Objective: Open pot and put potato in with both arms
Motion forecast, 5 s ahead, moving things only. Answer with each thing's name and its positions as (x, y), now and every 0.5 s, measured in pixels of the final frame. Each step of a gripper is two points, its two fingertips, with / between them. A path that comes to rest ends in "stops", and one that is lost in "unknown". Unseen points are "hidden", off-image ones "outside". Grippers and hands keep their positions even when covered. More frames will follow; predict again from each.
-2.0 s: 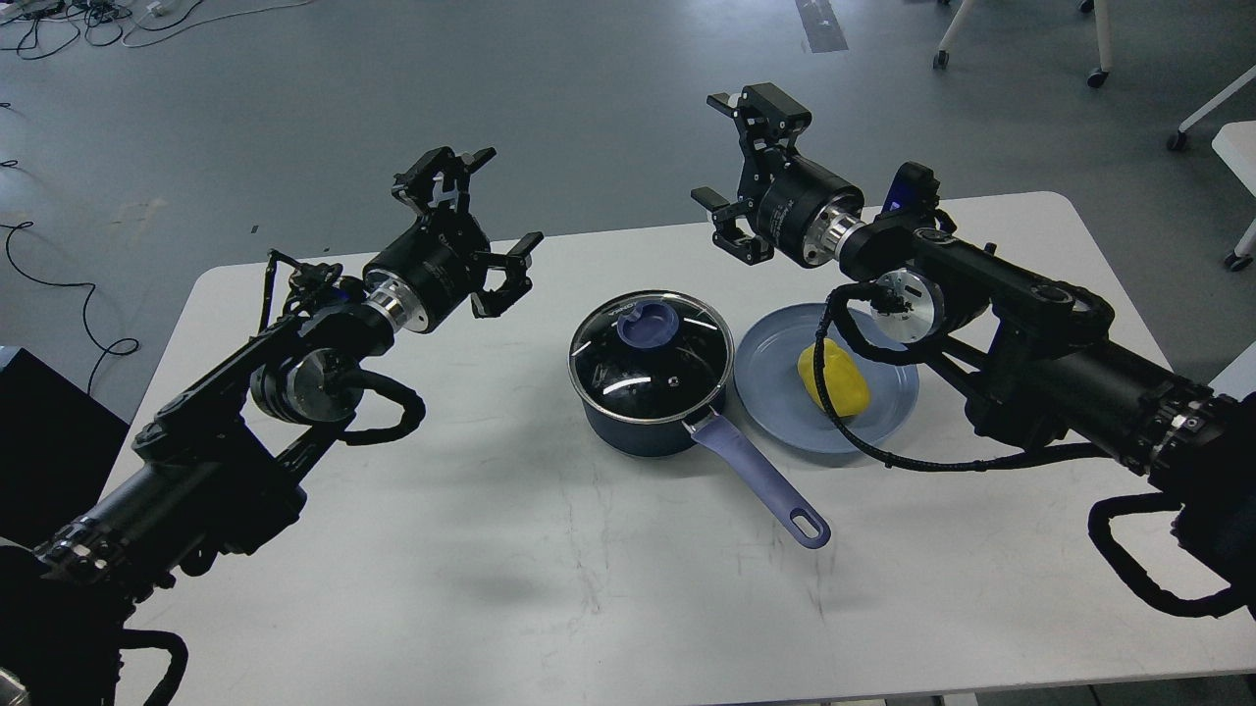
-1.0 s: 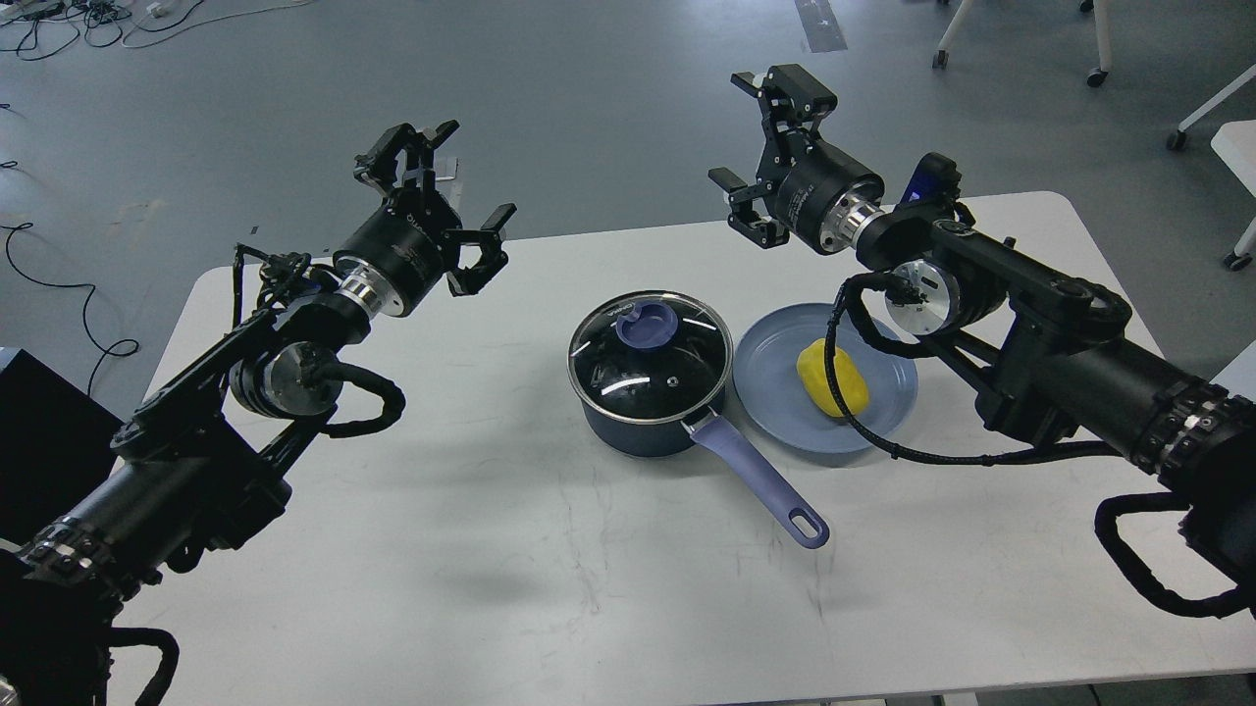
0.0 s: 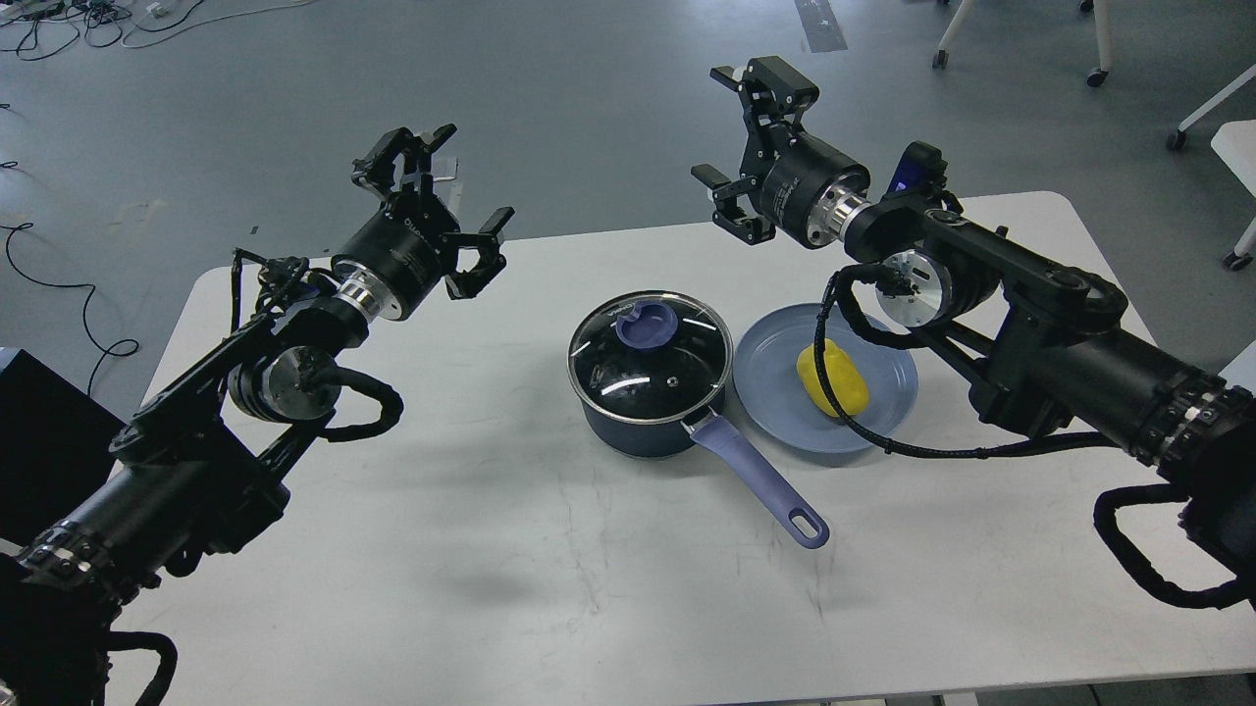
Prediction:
glass lid with blue knob: (652, 355) (652, 355) (652, 355) (652, 355) (652, 355) (652, 355) (652, 355) (652, 355) (648, 349) (653, 348) (650, 326)
robot's left gripper: (449, 127)/(505, 201) (457, 115)/(499, 192) (535, 92)/(513, 135) (677, 227)/(620, 193) (721, 282)/(668, 229) (687, 326)/(636, 274) (694, 354)/(645, 300) (680, 360)/(634, 310) (672, 345)/(648, 320) (676, 349)/(653, 321) (668, 327)/(644, 300)
robot's right gripper: (710, 72)/(690, 162) (714, 74)/(693, 165) (729, 79)/(706, 168) (782, 66)/(749, 154) (851, 76)/(807, 160) (857, 76)/(813, 160) (861, 79)/(817, 162) (867, 78)/(823, 161) stops

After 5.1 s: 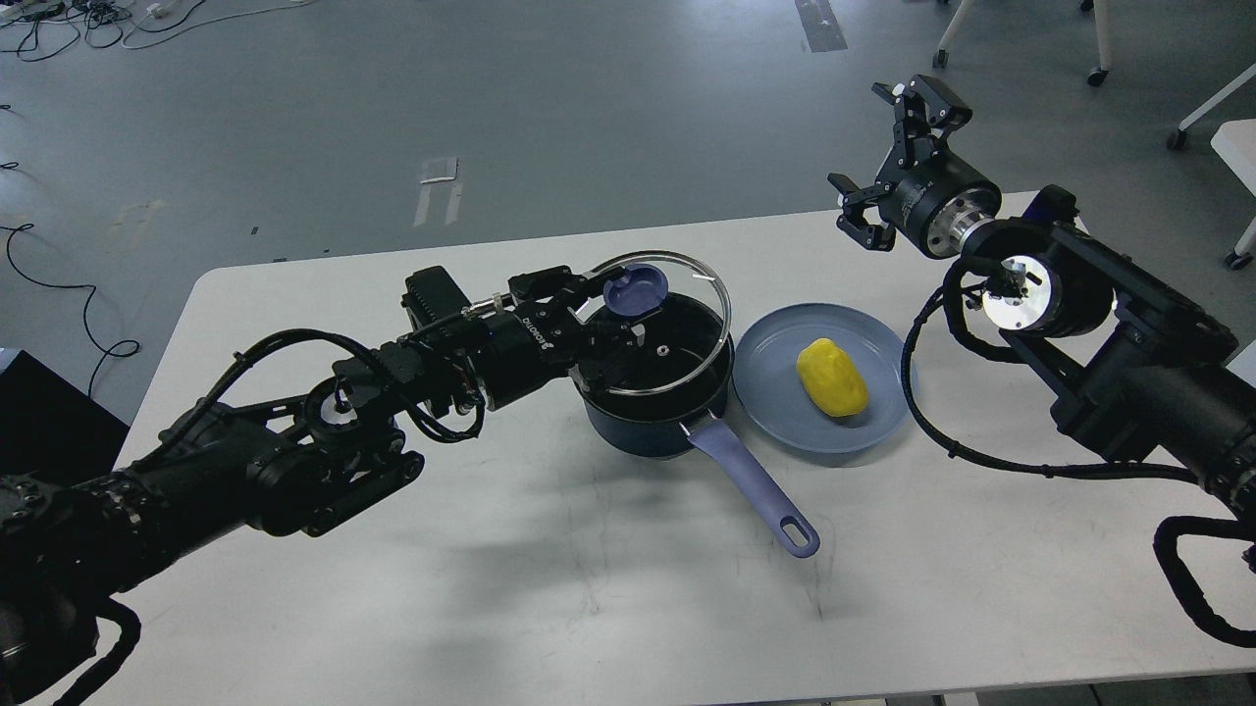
glass lid with blue knob: (650, 322) (600, 305) (532, 305) (474, 321) (447, 333) (435, 351) (428, 390) (426, 437) stops
robot's left gripper: (666, 317)/(641, 290) (622, 300)/(598, 274) (548, 296)/(522, 273) (483, 309)/(456, 289) (460, 316)/(432, 298) (442, 332)/(413, 314) (430, 392)/(401, 377) (444, 426)/(410, 410) (441, 420)/(385, 400) (413, 267)/(355, 260) (365, 21)/(365, 91)

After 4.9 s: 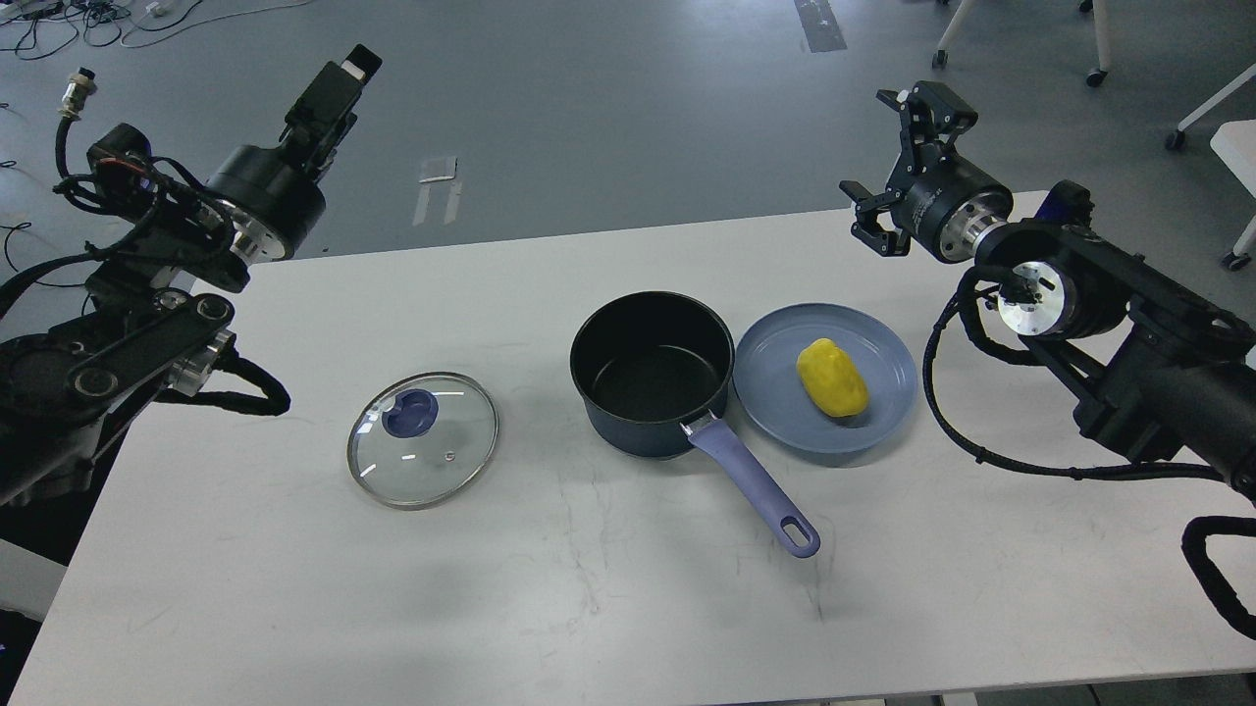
yellow potato: (832, 378) (832, 378) (832, 378) (832, 377) (827, 364) (823, 351) (809, 303) (687, 297) (666, 351) stops
robot's left gripper: (372, 47)/(357, 103) (397, 26)/(432, 119) (444, 97)/(486, 183) (453, 112)/(495, 197) (446, 119)/(491, 201) (436, 116)/(481, 198) (428, 115)/(473, 197) (422, 107)/(468, 190) (392, 101)/(440, 184) (399, 101)/(447, 185) (412, 101)/(461, 184)
robot's right gripper: (878, 93)/(842, 177) (878, 68)/(861, 155) (809, 135)/(856, 169) (803, 297)/(859, 293) (788, 352)/(840, 344) (791, 366)/(800, 363) (782, 264)/(791, 261) (639, 272)/(650, 264) (601, 301)/(657, 265) (597, 171)/(660, 173) (692, 19)/(687, 113)

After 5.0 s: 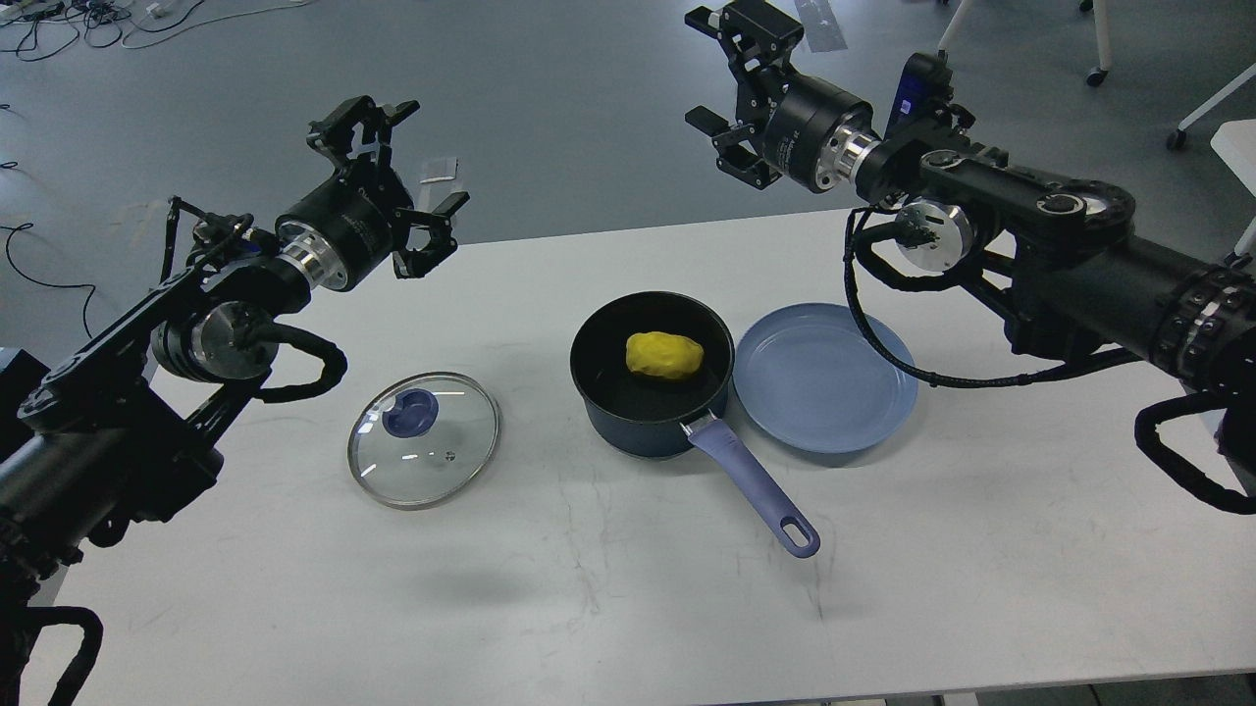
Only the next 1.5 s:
robot's right gripper: (684, 20)/(683, 112) (719, 15)/(697, 112) (727, 24)/(702, 119) (716, 48)/(692, 141)

